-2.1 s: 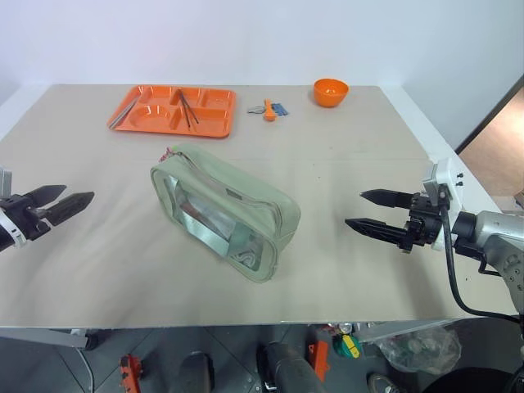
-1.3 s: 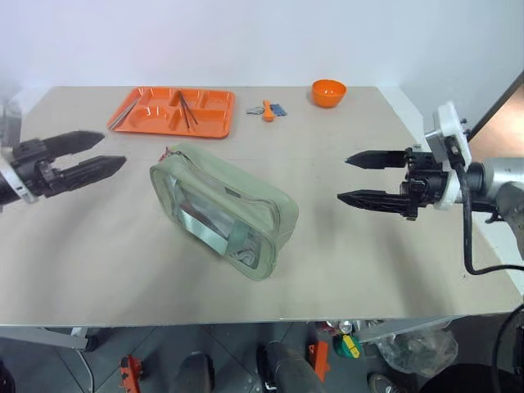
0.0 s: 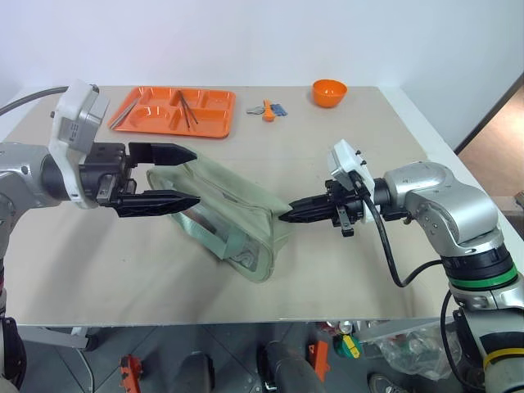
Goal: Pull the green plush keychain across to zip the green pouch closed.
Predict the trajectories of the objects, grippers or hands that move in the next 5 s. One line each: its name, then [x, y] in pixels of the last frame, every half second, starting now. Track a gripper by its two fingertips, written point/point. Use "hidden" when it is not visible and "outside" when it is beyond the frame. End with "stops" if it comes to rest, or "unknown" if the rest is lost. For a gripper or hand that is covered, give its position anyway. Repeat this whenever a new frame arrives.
green zippered pouch with clear window: [222, 212] [229, 201] [228, 189] [227, 182] [231, 184] stops
left gripper: [197, 156]/[201, 199] [174, 128]/[183, 164] [156, 115]/[167, 147] [159, 115]/[169, 146] [159, 119]/[170, 148] [137, 125]/[150, 150] [123, 129]/[138, 152] [122, 131]/[138, 153] [123, 131]/[138, 153] [122, 128]/[138, 151] [111, 142]/[130, 160]
right gripper: [284, 209]/[278, 218] [296, 178]/[291, 188] [277, 171]/[280, 178] [283, 150]/[282, 158] [281, 136]/[283, 166] [310, 117]/[307, 154] [307, 142]/[305, 178] [291, 160]/[287, 194] [310, 156]/[302, 187] [298, 165]/[291, 190] [298, 171]/[290, 183]

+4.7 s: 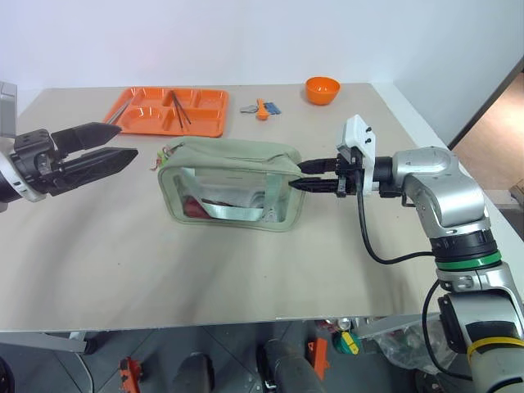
green zippered pouch with clear window: [232, 184] [233, 184] [239, 185] stops
green plush keychain: [165, 158] [165, 160] [169, 162] [172, 162] [174, 161] [172, 159] [175, 124] [226, 161] [210, 152] [195, 142] [195, 142]
left gripper: [122, 128]/[138, 151] [104, 152]/[124, 166] [131, 164]/[151, 173] [149, 167]/[164, 173] [165, 168]/[173, 172] [166, 164]/[171, 168] [168, 119]/[172, 127] [226, 148]/[227, 156] [196, 116]/[206, 135] [165, 84]/[184, 114] [154, 154]/[170, 179]
right gripper: [296, 166]/[288, 183] [300, 174]/[292, 183] [306, 175]/[298, 185] stops

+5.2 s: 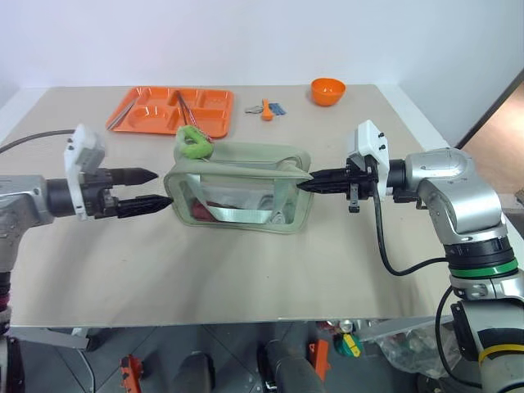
green zippered pouch with clear window: [239, 187] [240, 188] [241, 189] [245, 192] [245, 194] [249, 193] [252, 194] [252, 196] [253, 195] [254, 195] [260, 192]
green plush keychain: [195, 142] [195, 142] [192, 142] [195, 147] [193, 149] [198, 147] [200, 149] [201, 151] [210, 147] [219, 143] [240, 124]
left gripper: [159, 175]/[174, 200] [175, 173]/[184, 185] [178, 179]/[183, 185] [184, 187]/[187, 190] [186, 188]/[189, 192] [188, 188]/[192, 191] [191, 188]/[195, 191] [193, 191]/[197, 194] [194, 190]/[197, 194] [194, 190]/[197, 193] [200, 185]/[203, 188]
right gripper: [305, 175]/[296, 186] [305, 176]/[296, 187] [309, 174]/[300, 184] [316, 170]/[309, 198] [340, 85]/[326, 118] [233, 122]/[232, 165] [193, 128]/[195, 171] [200, 128]/[201, 165] [211, 133]/[211, 156] [222, 138]/[220, 147] [243, 112]/[243, 122]

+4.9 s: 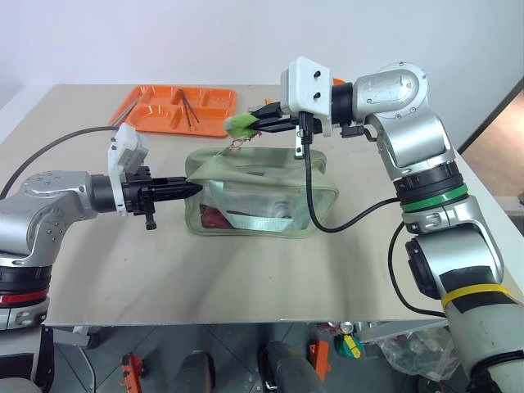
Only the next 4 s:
green zippered pouch with clear window: [260, 192] [261, 191] [260, 189] [259, 190] [258, 192] [253, 198] [250, 196] stops
green plush keychain: [242, 127] [235, 111] [259, 101] [323, 120] [343, 166] hidden hidden [318, 203] [318, 203]
left gripper: [200, 185]/[203, 188] [199, 183]/[203, 187] [200, 184]/[203, 187] [200, 187]/[203, 190] [198, 189]/[202, 193] [195, 196]/[198, 199] [192, 193]/[196, 196] [174, 177]/[185, 195] [138, 159]/[156, 181]
right gripper: [244, 115]/[245, 126] [239, 97]/[238, 108] [265, 87]/[263, 98] [329, 109]/[326, 117] [347, 157]/[344, 164] [326, 201]/[324, 205] [323, 192]/[318, 207] [347, 177]/[338, 205] [367, 171]/[357, 205]

